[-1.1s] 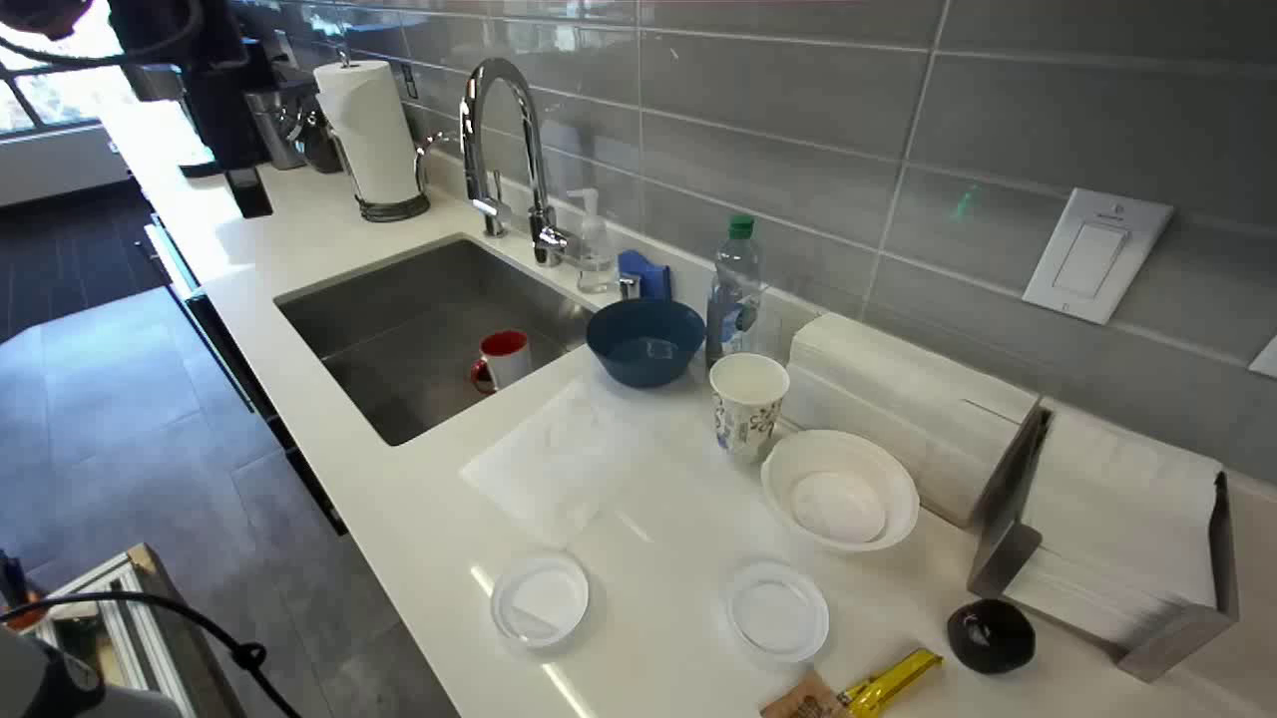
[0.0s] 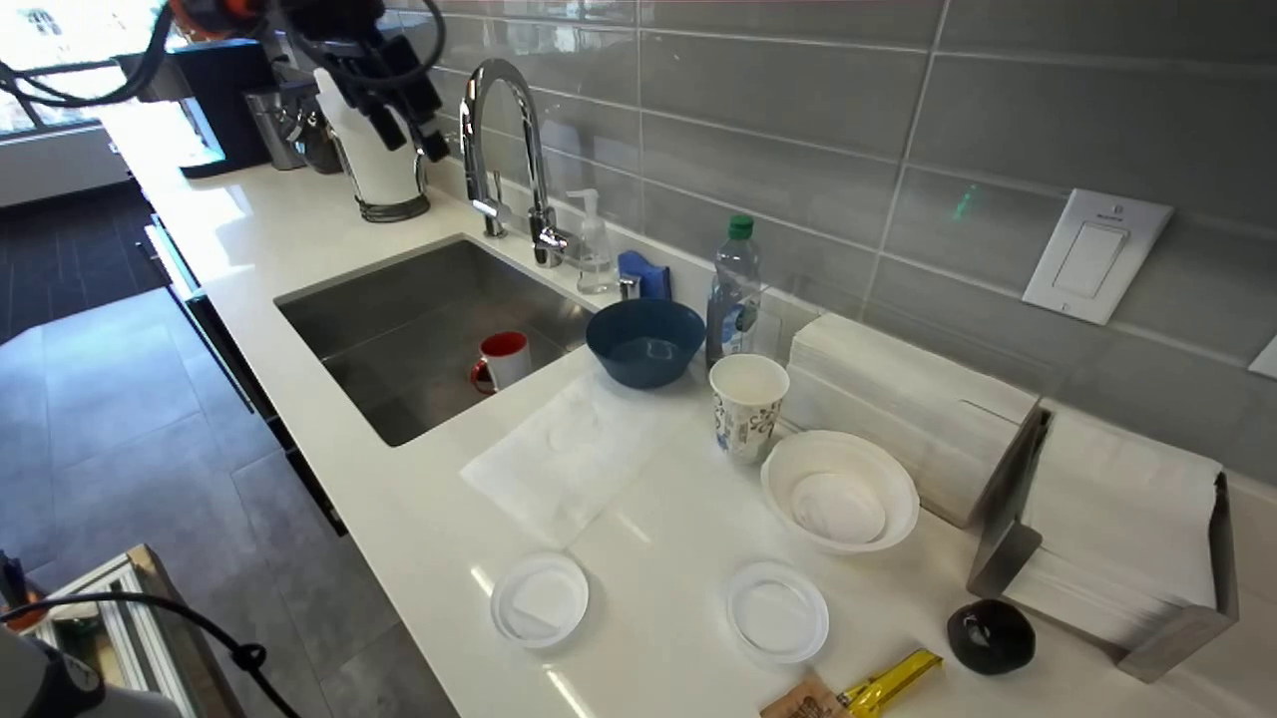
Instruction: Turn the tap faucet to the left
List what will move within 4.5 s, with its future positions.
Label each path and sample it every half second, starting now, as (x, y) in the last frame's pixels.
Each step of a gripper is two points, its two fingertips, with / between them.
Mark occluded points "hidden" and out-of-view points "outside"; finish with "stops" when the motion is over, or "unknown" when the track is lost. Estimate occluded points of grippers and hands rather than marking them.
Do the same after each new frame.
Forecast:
chrome gooseneck faucet: (513, 152) (513, 152) (513, 152) (507, 150) (491, 144) stops
black robot gripper: (437, 156)/(395, 146) (468, 143)/(434, 128) (499, 131)/(474, 110) (477, 125)/(458, 106) (435, 116)/(419, 100) (416, 121)/(404, 105) (427, 144)/(411, 124) (414, 159)/(399, 140) (362, 167)/(351, 150) (329, 170)/(317, 154)

